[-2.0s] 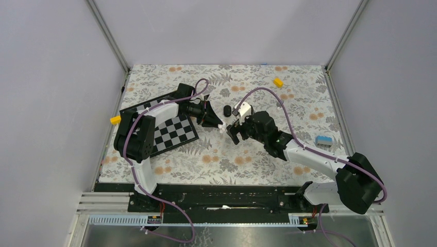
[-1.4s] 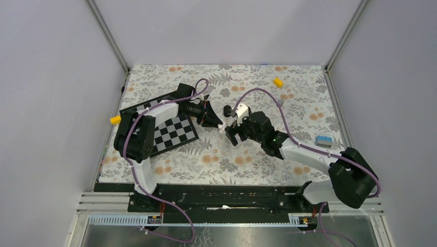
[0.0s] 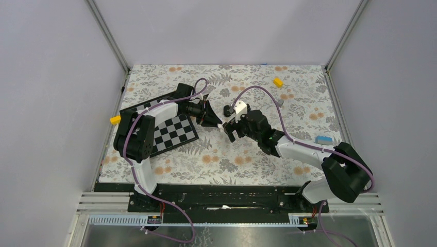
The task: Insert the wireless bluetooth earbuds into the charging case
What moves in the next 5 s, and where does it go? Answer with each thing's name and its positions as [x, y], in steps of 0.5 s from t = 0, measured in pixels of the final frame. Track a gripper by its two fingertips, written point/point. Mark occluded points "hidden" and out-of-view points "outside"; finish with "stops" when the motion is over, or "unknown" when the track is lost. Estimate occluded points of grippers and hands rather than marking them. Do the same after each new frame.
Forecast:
robot's right gripper: [225, 129]/[239, 117] [226, 130]/[239, 118] [227, 128]/[242, 117] [226, 129]/[239, 117] [229, 126]/[242, 120] [228, 125]/[234, 128] [223, 127]/[230, 132] [223, 126]/[228, 129] stops

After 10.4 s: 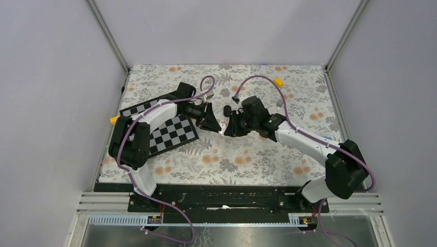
white earbud charging case: [223, 129] [223, 131] [221, 144] [219, 150] stops
robot's left gripper: [220, 130]/[221, 129] [220, 130]/[221, 128] [220, 128]/[220, 128] [217, 128]/[217, 128] [208, 138]/[208, 138] [206, 143]/[206, 143] stops
robot's right gripper: [225, 133]/[228, 133] [225, 134]/[227, 133] [224, 133]/[226, 133] [224, 135]/[231, 134] [222, 148]/[233, 147] [218, 152]/[230, 151] [216, 151]/[228, 149] [218, 150]/[228, 149] [218, 148]/[230, 148] [225, 141]/[233, 145] [225, 145]/[235, 152]

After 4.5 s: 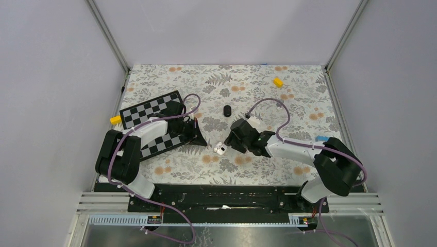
white earbud charging case: [220, 148] [220, 148] [219, 149] [219, 149] [220, 148] [220, 145] [214, 141] [211, 138] [210, 135] stops
robot's left gripper: [207, 144]/[207, 144] [207, 143]/[207, 143] [207, 143]/[207, 143] [207, 143]/[207, 143] [204, 141]/[204, 141] [199, 132]/[205, 128] [205, 137]/[209, 130] [204, 135]/[207, 128] [206, 136]/[208, 130] [207, 132]/[207, 127] [208, 131]/[207, 127]
robot's right gripper: [225, 142]/[233, 145] [225, 145]/[236, 152] [220, 145]/[230, 152] [220, 146]/[227, 151] [220, 146]/[225, 149] [221, 141]/[226, 144] [216, 137]/[219, 139] [214, 135]/[214, 137] [212, 130]/[212, 133] stops

